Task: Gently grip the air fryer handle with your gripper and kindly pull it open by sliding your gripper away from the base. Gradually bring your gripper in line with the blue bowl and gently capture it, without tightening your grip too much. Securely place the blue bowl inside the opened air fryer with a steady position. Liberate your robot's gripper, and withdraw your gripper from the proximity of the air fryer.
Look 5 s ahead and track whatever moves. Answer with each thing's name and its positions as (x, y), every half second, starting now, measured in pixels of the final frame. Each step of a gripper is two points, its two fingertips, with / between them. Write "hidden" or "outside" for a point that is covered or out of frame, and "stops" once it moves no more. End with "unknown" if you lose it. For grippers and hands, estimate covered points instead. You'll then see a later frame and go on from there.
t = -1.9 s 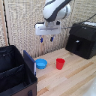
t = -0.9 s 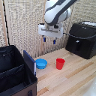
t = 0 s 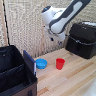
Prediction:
black air fryer basket: (82, 46) (82, 46) (82, 46) (82, 46) (82, 46) (82, 46) (82, 46) (82, 46) (82, 46) (82, 47) (80, 47)
gripper: (60, 43)/(53, 41) (66, 44)/(60, 41) (72, 42)/(66, 40) (76, 44)/(70, 41) (80, 44)/(73, 42) (82, 45)/(75, 43) (82, 46)/(75, 44) (81, 48)/(75, 46) (78, 47)/(75, 46) (78, 47)/(75, 46) (76, 49)/(72, 48)

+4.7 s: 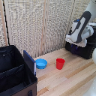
black air fryer basket: (81, 47) (79, 48) (76, 49) (74, 50) (72, 51) stops
gripper: (77, 48)/(74, 47) (74, 49)/(71, 48) (71, 52)/(67, 50) (67, 54)/(64, 52) (64, 55)/(61, 53) (67, 50)/(60, 48) (66, 44)/(59, 41) (63, 43)/(55, 42) (57, 47)/(49, 47) (53, 54)/(44, 54) (52, 59)/(43, 59)

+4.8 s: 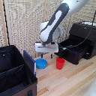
blue bowl: (41, 64) (41, 64) (41, 64) (41, 64) (42, 54) (44, 44) (47, 35) (56, 34) (65, 32) (71, 39) (71, 45)
red cup: (60, 64) (60, 64) (61, 64) (63, 64) stops
gripper: (52, 57)/(44, 57) (51, 62)/(43, 62) (51, 65)/(43, 65) (47, 65)/(46, 65) (47, 55)/(47, 55) (49, 43)/(49, 43) (53, 36)/(53, 36) (62, 33)/(61, 33) (71, 34)/(70, 34) (76, 41)/(76, 41) (77, 47)/(77, 47)

